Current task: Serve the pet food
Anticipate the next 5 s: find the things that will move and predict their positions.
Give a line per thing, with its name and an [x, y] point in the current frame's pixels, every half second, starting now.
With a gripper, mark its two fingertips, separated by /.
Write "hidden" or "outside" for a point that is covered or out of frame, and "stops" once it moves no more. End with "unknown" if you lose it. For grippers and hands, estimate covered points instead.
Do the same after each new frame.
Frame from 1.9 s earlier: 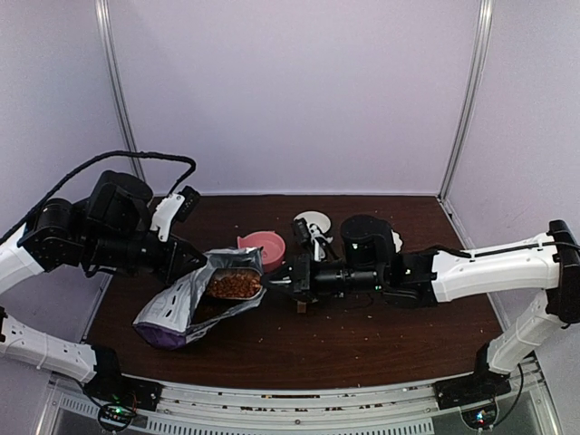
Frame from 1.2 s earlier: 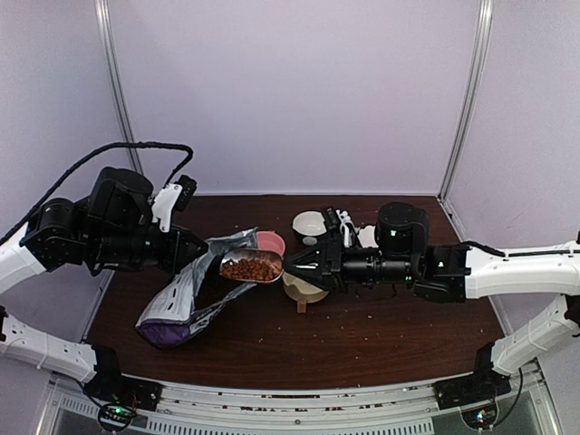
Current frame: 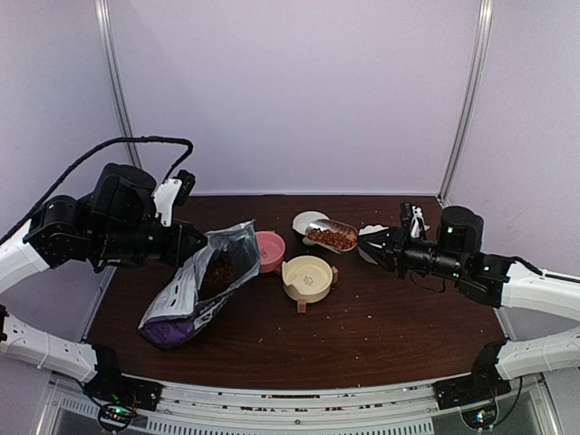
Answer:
purple and silver pet food bag: [199, 285] [200, 285] [200, 285] [200, 285] [200, 285] [199, 285] [198, 285] [198, 287] [206, 296] [228, 310] [237, 314]
metal scoop: [334, 237] [334, 263] [335, 270] [335, 266] [335, 259] [331, 258] [327, 258] [285, 250] [259, 273] hidden hidden
robot's left gripper: [204, 240]/[204, 240] [205, 240]/[206, 240] [205, 240]/[206, 240] [205, 240]/[205, 240] [205, 240]/[205, 240] [203, 239]/[204, 239] [203, 239]/[204, 239] [208, 241]/[208, 242] [220, 250]/[221, 250] [256, 251]/[273, 262] [178, 281]/[202, 278]
robot's right gripper: [358, 240]/[359, 243] [353, 264]/[355, 266] [352, 271]/[354, 272] [351, 265]/[353, 267] [350, 259]/[353, 260] [343, 254]/[346, 255] [342, 255]/[346, 255] [330, 221]/[332, 222] [263, 262]/[267, 261] [282, 301]/[286, 300] [283, 298]/[287, 297]

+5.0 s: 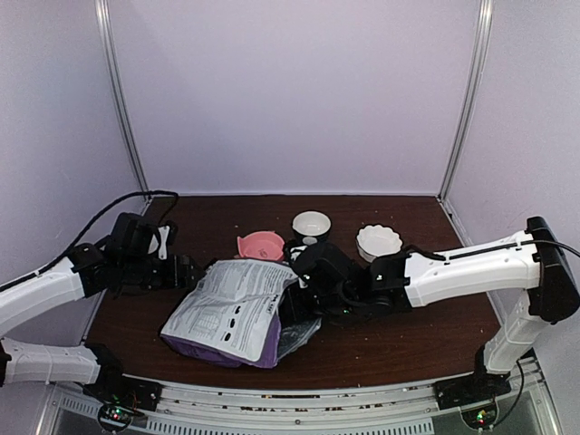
purple and silver pet food bag: [237, 314] [237, 314] [229, 311] [221, 314] [217, 310] [214, 307] [213, 307] [209, 302] [203, 295] [201, 288] [200, 284]
metal scoop: hidden hidden hidden hidden hidden [227, 305] [227, 305] [243, 289] [260, 268] [277, 240] [306, 247]
robot's left gripper: [181, 276]/[204, 274] [177, 296]/[194, 293] [190, 293]/[190, 293] [184, 294]/[185, 294] [173, 286]/[190, 284] [187, 235]/[207, 237] [224, 265]/[242, 274] [216, 259]/[217, 259] [211, 251]/[211, 251] [206, 245]/[207, 245] [188, 230]/[189, 230]
robot's right gripper: [284, 298]/[287, 297] [282, 298]/[286, 297] [271, 298]/[275, 296] [243, 318]/[246, 317] [244, 309]/[246, 308] [241, 301]/[244, 301] [242, 299]/[244, 299] [267, 279]/[269, 281] [291, 267]/[292, 269] [301, 252]/[302, 255] [348, 232]/[348, 234]

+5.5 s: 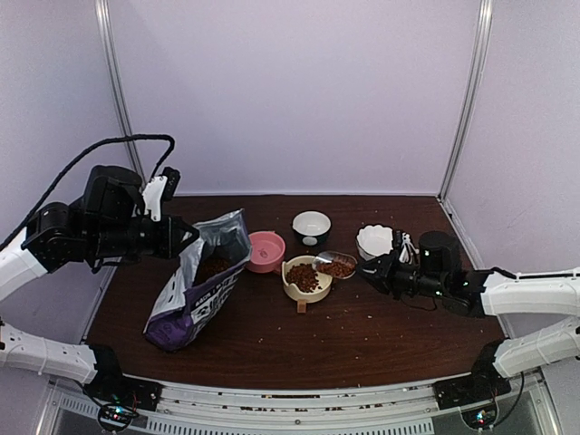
purple and silver pet food bag: [199, 282] [200, 282] [201, 283] [201, 283] [201, 283] [203, 284] [206, 289] [222, 301] [245, 316] stops
metal scoop: [338, 266] [338, 269] [337, 267] [338, 260] [337, 254] [336, 233] [303, 246] hidden hidden hidden hidden
robot's left gripper: [195, 233]/[196, 233] [198, 235]/[199, 235] [199, 235]/[199, 235] [199, 235]/[200, 235] [199, 235]/[199, 235] [204, 238]/[204, 238] [226, 251]/[227, 251] [253, 277]/[253, 277] [275, 263]/[289, 274] [181, 275]/[206, 274] [190, 304]/[204, 301]
robot's right gripper: [356, 268]/[357, 270] [355, 274]/[357, 276] [355, 267]/[357, 269] [357, 262]/[359, 263] [350, 251]/[353, 252] [356, 241]/[358, 241] [314, 241]/[316, 241] [291, 279]/[294, 278] [286, 299]/[290, 298] stops

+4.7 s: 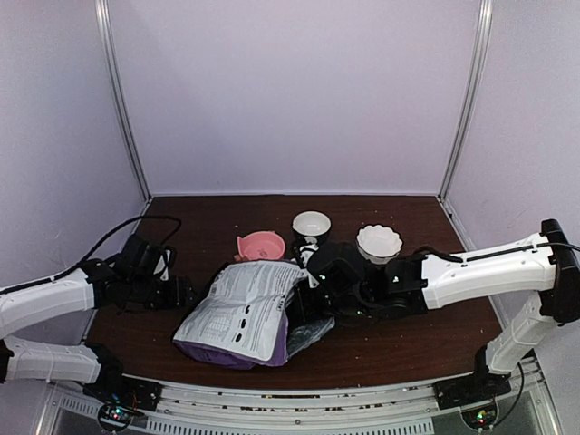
purple and silver pet food bag: [247, 315] [245, 314] [232, 314] [228, 316] [226, 309] [223, 304] [220, 303] [216, 301] [211, 283] [194, 270] [192, 268]
metal scoop: hidden hidden hidden hidden hidden [244, 296] [254, 288] [269, 274] [286, 256] [311, 220] [292, 225]
robot's left gripper: [177, 299]/[199, 296] [202, 300]/[205, 299] [200, 301]/[200, 301] [196, 302]/[199, 301] [188, 268]/[209, 264] [219, 247]/[244, 254] [231, 262]/[232, 263] [220, 252]/[220, 252] [206, 230]/[206, 230] [173, 221]/[173, 221] [172, 222]/[172, 222]
robot's right gripper: [289, 297]/[292, 296] [289, 294]/[292, 293] [251, 306]/[254, 304] [247, 322]/[249, 321] [259, 303]/[261, 303] [266, 290]/[268, 291] [275, 284]/[276, 285] [301, 274]/[302, 276] [321, 256]/[321, 259] [336, 221]/[337, 224] [310, 226]/[312, 228]

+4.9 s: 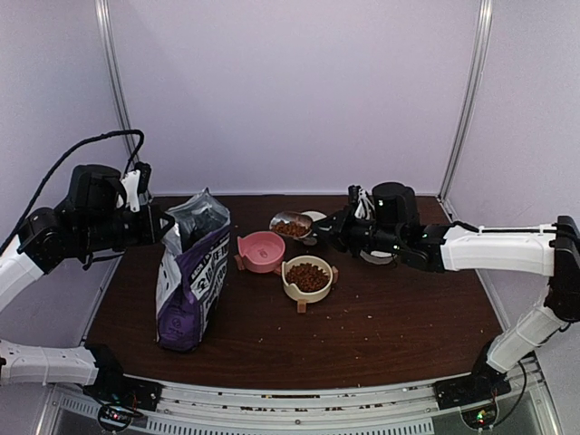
purple and silver pet food bag: [192, 268] [192, 268] [193, 268] [195, 269] [195, 269] [202, 279] [214, 299] [220, 304] [235, 317] [243, 318] [245, 319]
metal scoop: [294, 225] [287, 228] [288, 231] [286, 230] [283, 233] [303, 217] [295, 257] [283, 281] hidden hidden hidden
robot's left gripper: [171, 222]/[172, 222] [172, 223]/[173, 223] [176, 224]/[176, 224] [179, 224]/[180, 224] [182, 224]/[182, 224] [194, 232]/[194, 232] [238, 264]/[239, 264] [246, 271]/[246, 271] [270, 286]/[271, 287] [200, 242]/[225, 244] [171, 291]/[194, 286]
robot's right gripper: [313, 226]/[315, 228] [303, 227]/[305, 229] [302, 229]/[304, 230] [297, 226]/[300, 227] [291, 230]/[294, 230] [321, 201]/[324, 202] [326, 252]/[328, 252] [297, 281]/[300, 280] [278, 299]/[281, 298] [290, 304]/[293, 303] [288, 303]/[292, 302]

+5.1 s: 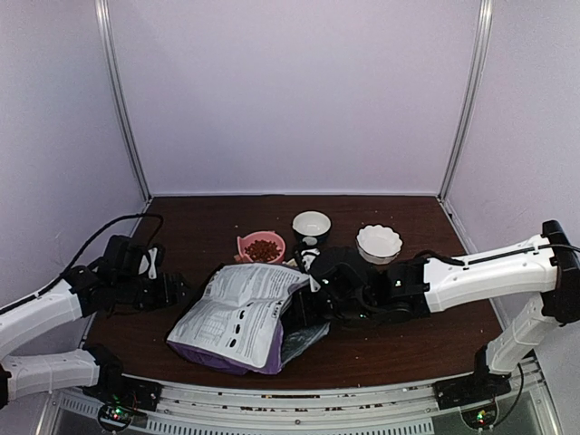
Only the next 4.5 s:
purple and silver pet food bag: [245, 319] [245, 318] [245, 317] [238, 317] [231, 317] [230, 316] [224, 308] [218, 301] stops
metal scoop: hidden hidden hidden hidden hidden hidden [239, 302] [239, 292] [242, 290] [258, 277]
robot's left gripper: [172, 298]/[195, 291] [180, 306]/[198, 300] [196, 303]/[201, 301] [199, 303]/[199, 302] [195, 302]/[195, 302] [186, 303]/[196, 300] [172, 263]/[191, 259] [201, 254]/[222, 258] [222, 257]/[234, 261] [217, 254]/[218, 254]
robot's right gripper: [288, 302]/[292, 301] [288, 301]/[292, 300] [289, 297]/[292, 296] [274, 300]/[278, 299] [252, 321]/[255, 320] [253, 317]/[255, 317] [256, 297]/[258, 298] [259, 288]/[261, 289] [262, 287]/[264, 288] [288, 276]/[289, 278]

